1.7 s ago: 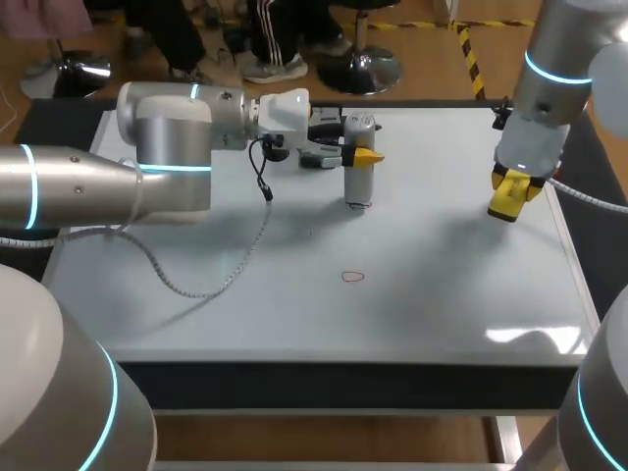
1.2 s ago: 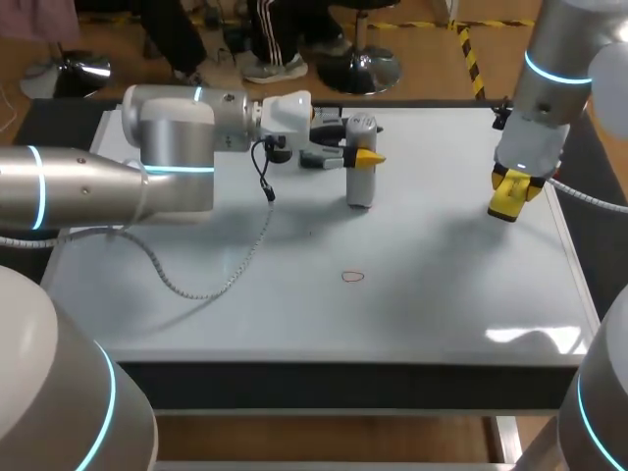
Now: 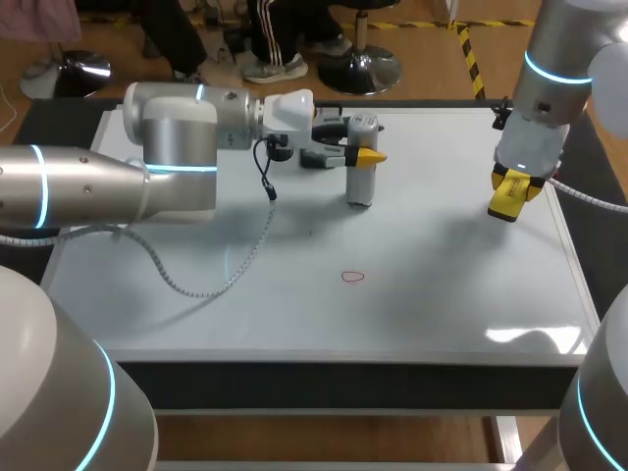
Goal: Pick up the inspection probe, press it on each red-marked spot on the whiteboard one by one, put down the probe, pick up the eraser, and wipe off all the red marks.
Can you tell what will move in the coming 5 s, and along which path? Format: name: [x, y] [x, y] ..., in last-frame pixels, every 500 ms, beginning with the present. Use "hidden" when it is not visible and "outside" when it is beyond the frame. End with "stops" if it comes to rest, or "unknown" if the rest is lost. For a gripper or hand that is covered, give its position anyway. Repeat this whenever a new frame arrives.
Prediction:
gray cylindrical inspection probe: [362, 159] [367, 123] [375, 80] [376, 59] [378, 40] [377, 37] [377, 37] [377, 37] [377, 37] hidden hidden
yellow whiteboard eraser: [510, 194] [510, 194] [510, 194] [510, 194] [510, 194] [505, 194] [476, 191] [424, 187] [374, 189] [352, 200] [351, 202]
robot's left gripper: [377, 140] [383, 104] [391, 60] [397, 29] [394, 14] stops
robot's right gripper: [514, 190] [514, 190] [514, 190] [514, 190] [514, 190] [514, 190] [494, 187] [426, 184] [374, 185] [352, 195] [351, 198]

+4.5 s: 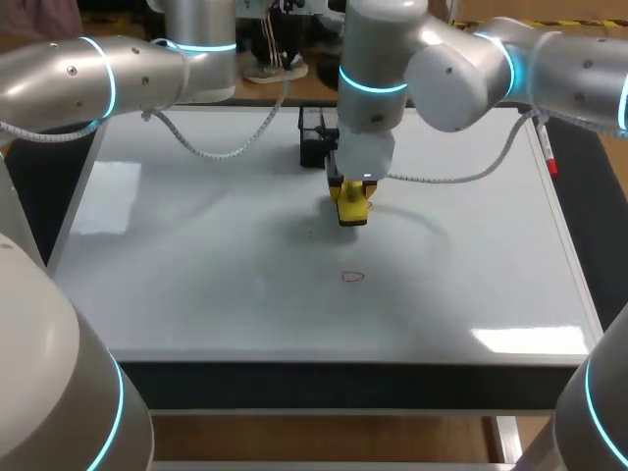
gray cylindrical inspection probe: hidden hidden hidden [377, 37] [377, 37] [377, 37] [377, 37] [377, 37] [377, 37] [386, 42] [387, 64]
yellow whiteboard eraser: [352, 200] [351, 202] [369, 202] [387, 201] [415, 197] [447, 191] [478, 185] stops
robot's left gripper: [393, 12] [393, 12] [393, 12] [393, 12] [393, 12] [393, 12] [393, 12] [393, 12] [393, 12] [406, 10] [408, 38]
robot's right gripper: [352, 195] [351, 198] [360, 198] [387, 197] [403, 189] [447, 174] [481, 180] stops

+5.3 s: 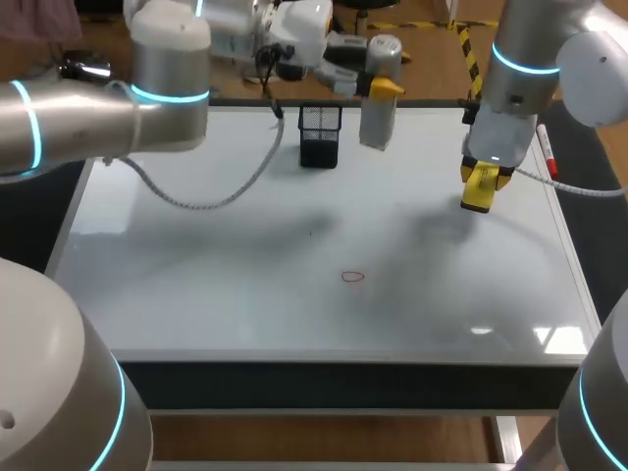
gray cylindrical inspection probe: [381, 92] [372, 141] [364, 181] [361, 204] [360, 222] [360, 233] [358, 236] [356, 236] [355, 235] [353, 233] [323, 204]
robot's left gripper: [400, 71] [392, 122] [384, 161] [379, 191] [378, 206] [379, 219] [377, 223] [374, 223] [374, 224] [371, 219] [341, 191]

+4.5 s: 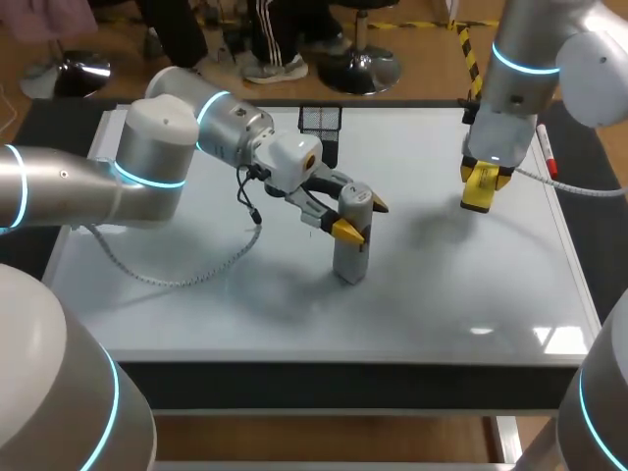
gray cylindrical inspection probe: [353, 233] [323, 204] [281, 186] [236, 176] [216, 170] stops
yellow whiteboard eraser: [481, 186] [481, 186] [481, 186] [481, 186] [481, 186] [481, 186] [480, 191] [471, 213] [431, 241] [392, 269] [362, 277]
robot's left gripper: [371, 219] [341, 191] [297, 168] [241, 161] [225, 152] stops
robot's right gripper: [484, 181] [484, 181] [484, 181] [484, 181] [484, 181] [484, 181] [486, 184] [478, 209] [444, 245] [393, 267] [362, 270]

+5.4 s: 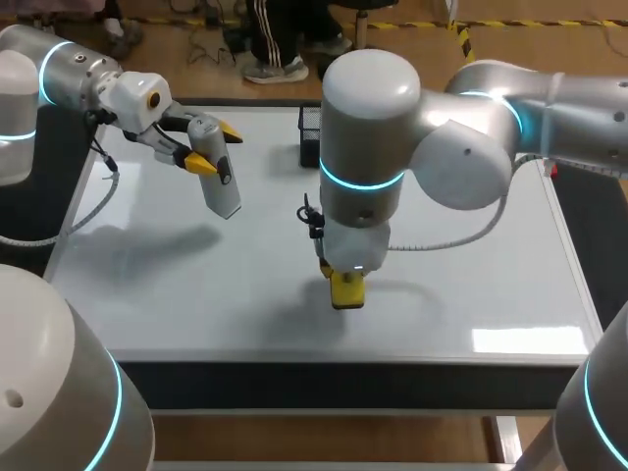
yellow whiteboard eraser: [346, 280] [337, 282] [341, 283] [359, 282] [376, 279] [390, 270] [402, 256] [415, 242] [414, 205] [409, 182] [402, 167]
robot's right gripper: [348, 272] [337, 274] [341, 276] [358, 276] [379, 275] [392, 256] [414, 237] [415, 237] [418, 199] [407, 169] [400, 150]

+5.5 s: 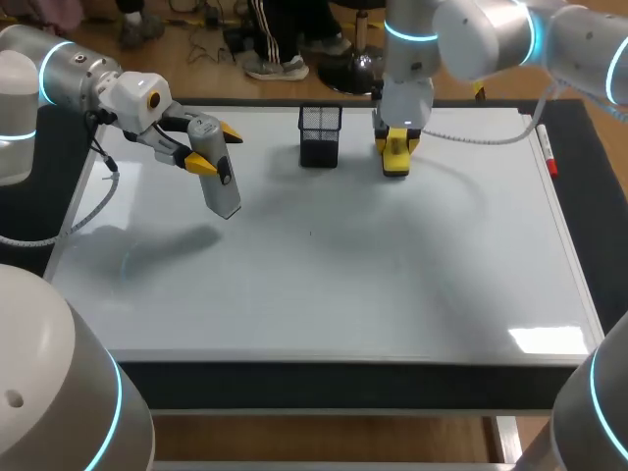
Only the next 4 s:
robot's right gripper: [397, 148] [397, 151] [403, 144] [426, 128] [445, 117] [454, 101] [474, 102] stops

